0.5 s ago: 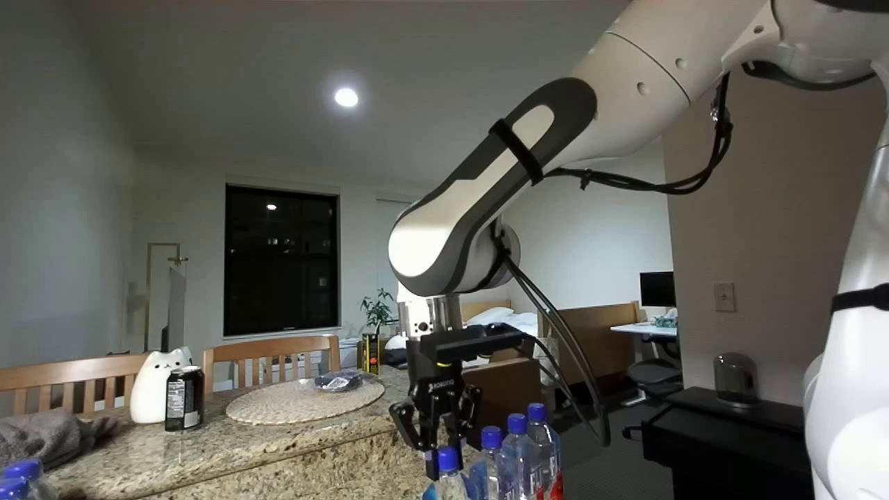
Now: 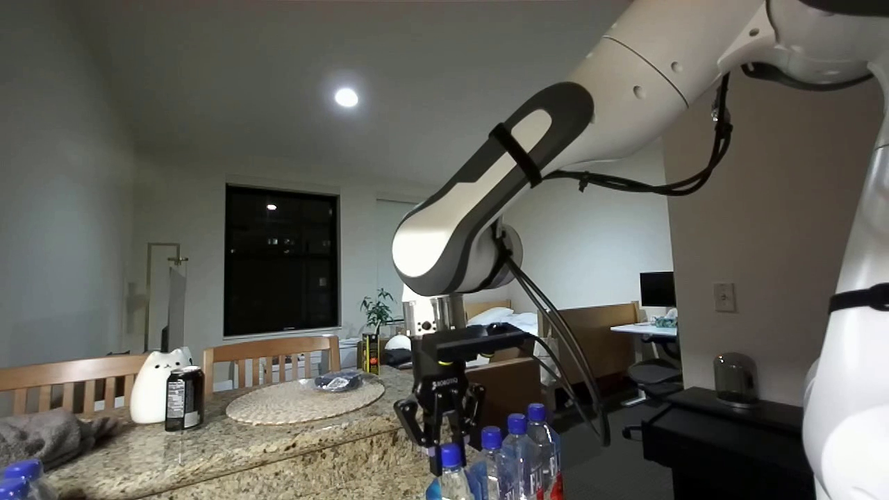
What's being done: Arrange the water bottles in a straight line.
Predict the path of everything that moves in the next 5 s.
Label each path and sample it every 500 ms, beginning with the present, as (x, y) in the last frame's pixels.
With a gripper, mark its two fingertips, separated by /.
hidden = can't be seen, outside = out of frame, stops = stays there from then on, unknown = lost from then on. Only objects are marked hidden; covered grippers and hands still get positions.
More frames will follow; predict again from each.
gripper: (459, 465)/(439, 473) (461, 464)/(441, 471) (462, 462)/(442, 469) (462, 460)/(443, 467) (465, 458)/(443, 466) (473, 440)/(427, 456) (472, 434)/(419, 452) (463, 422)/(410, 439) (457, 398)/(406, 412) (451, 372)/(400, 383) (450, 365)/(400, 375)

